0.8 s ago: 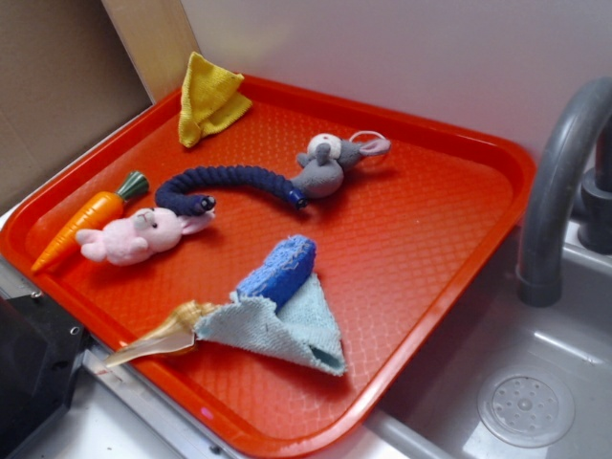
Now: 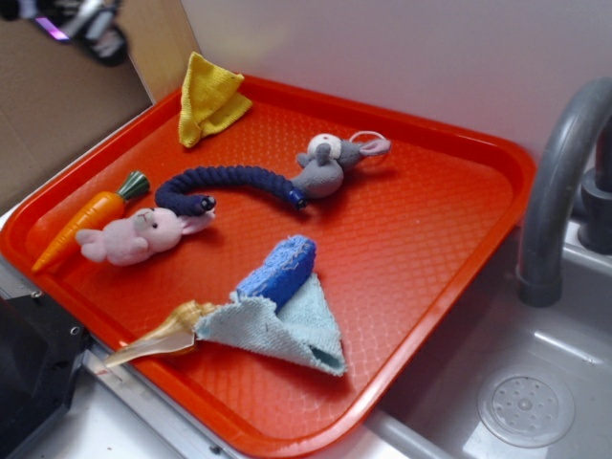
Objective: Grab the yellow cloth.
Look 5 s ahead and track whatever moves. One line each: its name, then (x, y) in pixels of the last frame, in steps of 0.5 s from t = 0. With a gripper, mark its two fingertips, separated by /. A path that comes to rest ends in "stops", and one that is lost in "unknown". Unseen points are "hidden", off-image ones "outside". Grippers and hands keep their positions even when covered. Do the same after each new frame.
yellow cloth: (210, 99) (210, 99) (210, 99) (210, 99) (218, 97) (227, 93) (227, 90) (192, 79) hidden hidden (186, 3)
robot gripper: (58, 39)/(114, 61) (94, 67)/(153, 82) (131, 95)/(191, 104) (167, 123)/(230, 125) (187, 120)/(234, 122) (202, 109)/(229, 114) (205, 104)/(228, 108) (148, 80)/(173, 85) outside outside outside

